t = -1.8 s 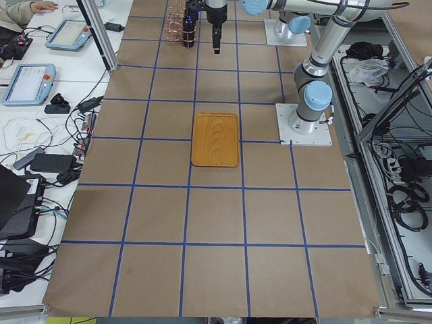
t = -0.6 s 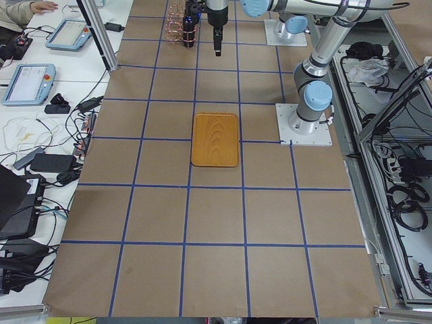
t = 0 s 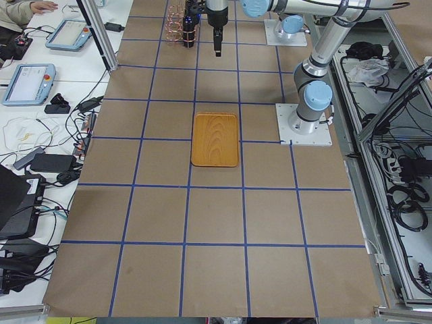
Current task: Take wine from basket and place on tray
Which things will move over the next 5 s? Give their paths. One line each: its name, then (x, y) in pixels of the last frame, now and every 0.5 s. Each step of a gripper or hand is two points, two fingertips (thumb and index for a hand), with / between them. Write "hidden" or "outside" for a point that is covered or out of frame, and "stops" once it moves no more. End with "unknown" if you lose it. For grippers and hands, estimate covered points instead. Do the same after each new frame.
dark wine bottle: (190, 22) (190, 22) (190, 22) (190, 22) (190, 22) (190, 22) (190, 22) (190, 22) (190, 15) (195, 8) (207, 16)
robot's right gripper: outside (194, 1)/outside (195, 5)/outside (196, 8)/(196, 3) (194, 4)/(194, 3) (193, 0)/outside (190, 4)/outside (188, 4)/outside outside outside outside

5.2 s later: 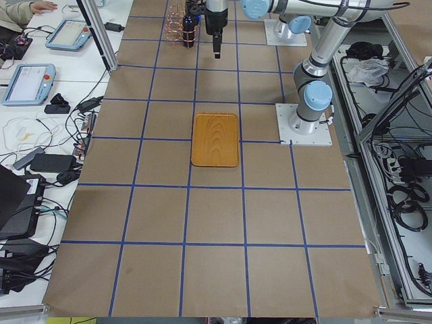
dark wine bottle: (211, 18) (212, 41) (211, 50) (210, 56) (208, 59) (207, 62) (206, 64) stops
robot's left gripper: (218, 59)/(219, 46) (218, 58)/(219, 45) (218, 58)/(220, 45) (219, 58)/(220, 45) (219, 58)/(221, 45) (219, 58)/(221, 45) (218, 60)/(221, 47) (216, 66)/(220, 52) (216, 68)/(219, 54) (214, 67)/(218, 53) (212, 62)/(216, 49)
robot's right gripper: outside (213, 24)/(214, 20) (209, 39)/(210, 35) (211, 42)/(212, 37) (207, 44)/(209, 40) (206, 50)/(208, 46) (207, 51)/(210, 46) (207, 50)/(211, 40) (203, 31)/(207, 20) (203, 12)/(205, 1) outside

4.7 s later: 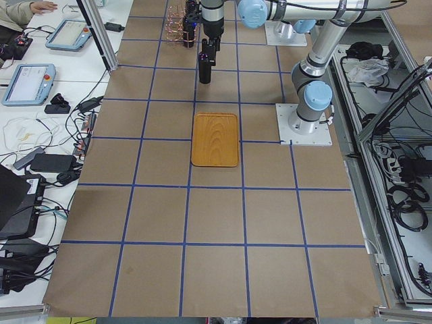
person's hand: (51, 3)/(58, 5) (45, 5)/(51, 8) (40, 7)/(45, 11) outside outside outside (24, 26)/(20, 31) outside outside outside outside
robot's left gripper: (213, 64)/(217, 51) (209, 58)/(214, 45) (206, 47)/(211, 34) (203, 46)/(208, 34) (203, 49)/(208, 37) (202, 52)/(207, 42) (201, 53)/(205, 45) (203, 53)/(205, 48) (202, 54)/(206, 44) (204, 55)/(209, 46) (207, 53)/(209, 49)
robot's right gripper: (202, 1)/outside outside stops

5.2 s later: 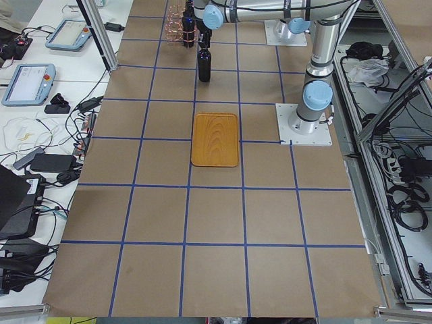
dark wine bottle: (204, 63) (198, 65) (197, 77) (202, 94) (207, 111) (210, 123) (211, 125) stops
robot's left gripper: (207, 53)/(208, 49) (201, 53)/(204, 49) (199, 65)/(201, 61) (204, 85)/(207, 80) (211, 104)/(214, 99) (210, 114)/(214, 109) (212, 116)/(215, 110) (211, 116)/(215, 109) (213, 107)/(219, 91) (209, 77)/(212, 63) (208, 53)/(211, 39)

